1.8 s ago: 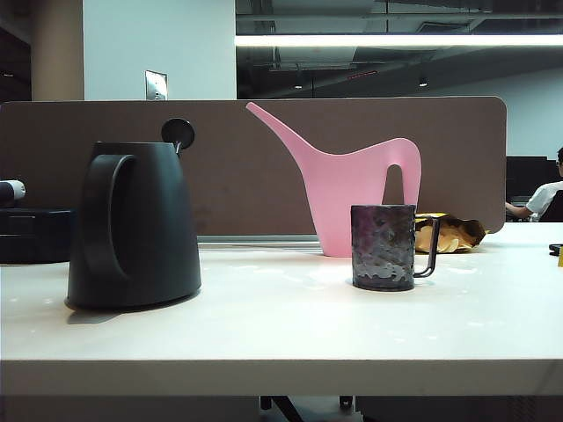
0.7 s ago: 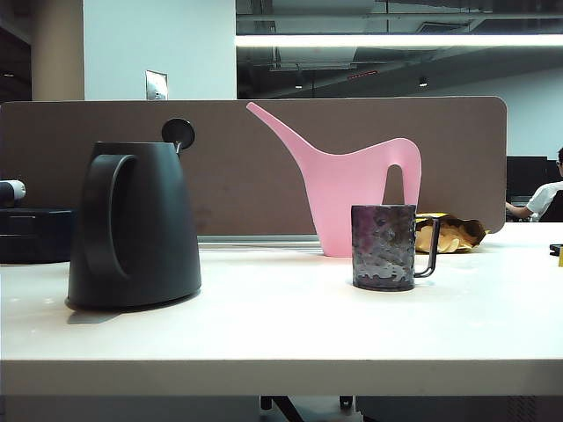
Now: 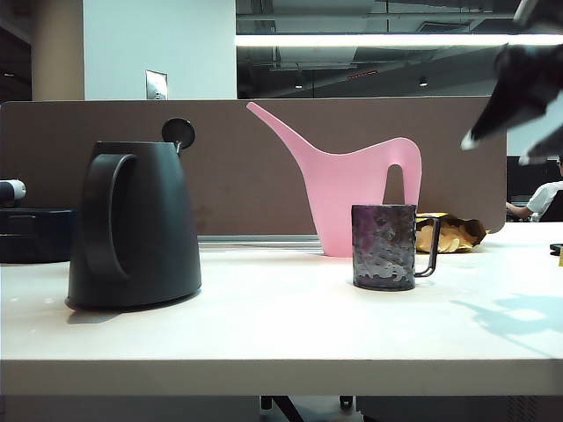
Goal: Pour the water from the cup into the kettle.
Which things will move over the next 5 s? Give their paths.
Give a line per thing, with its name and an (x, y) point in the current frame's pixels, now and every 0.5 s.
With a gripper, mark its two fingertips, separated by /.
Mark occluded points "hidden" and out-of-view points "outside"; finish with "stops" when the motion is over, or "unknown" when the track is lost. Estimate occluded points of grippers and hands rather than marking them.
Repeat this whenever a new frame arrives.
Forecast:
dark textured glass cup: (388, 247) (388, 247) (388, 247) (386, 246) (379, 246) (387, 242) (389, 207) (402, 132) (405, 41) (373, 0) (278, 18)
robot's right gripper: (468, 148)/(525, 164) (440, 225)/(495, 243) (430, 233)/(481, 250) (421, 238)/(469, 254) (402, 254)/(446, 266) (414, 264)/(417, 264) (416, 235)/(418, 235) (425, 175)/(428, 176) (441, 65)/(443, 65) outside (314, 27)/(316, 27)

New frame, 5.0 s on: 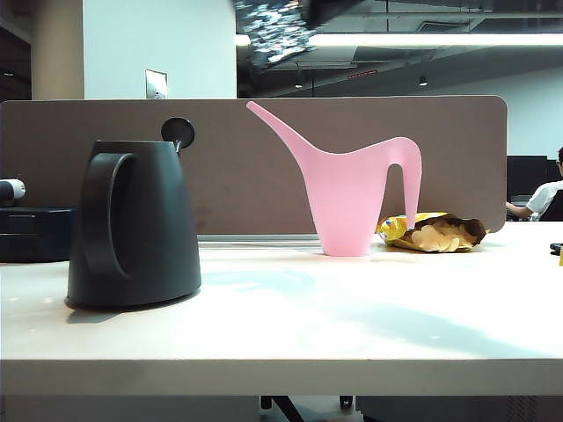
dark textured glass cup: (273, 19) (213, 58) (196, 92) (195, 106) (196, 110) (192, 107) (190, 104) (179, 102) (173, 101) stops
robot's right gripper: (305, 29)/(308, 28) (246, 62)/(248, 61) (229, 85)/(231, 83) (224, 94)/(225, 92) (219, 93)/(220, 90) (207, 84)/(208, 82) (202, 80)/(203, 78) (190, 76)/(190, 74) (182, 74)/(182, 72) stops

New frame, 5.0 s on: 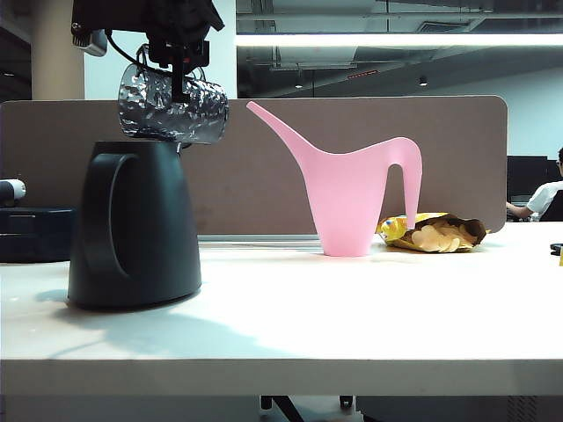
dark textured glass cup: (174, 101) (197, 38) (277, 6) (332, 43) (362, 120) (385, 180) (383, 226) (381, 244) stops
robot's right gripper: (186, 74)/(186, 71) (212, 17)/(212, 15) outside (364, 59)/(366, 59) (397, 154)/(399, 154) (419, 204)/(422, 204) (411, 243)/(414, 244) (409, 260)/(418, 261) (408, 252)/(423, 254) (417, 246)/(433, 248) (448, 196)/(461, 197)

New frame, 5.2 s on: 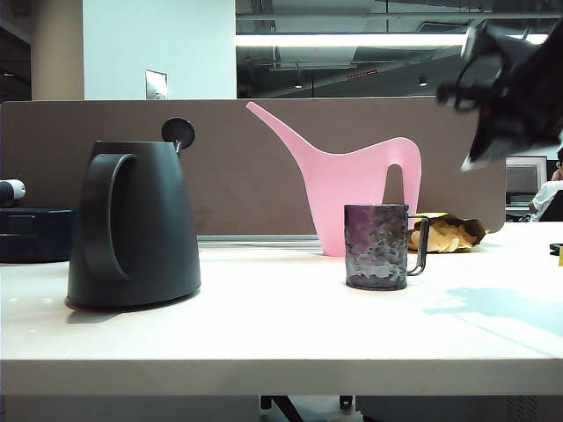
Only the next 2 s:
robot's right gripper: (472, 158)/(476, 159) (551, 71)/(553, 71) outside outside outside

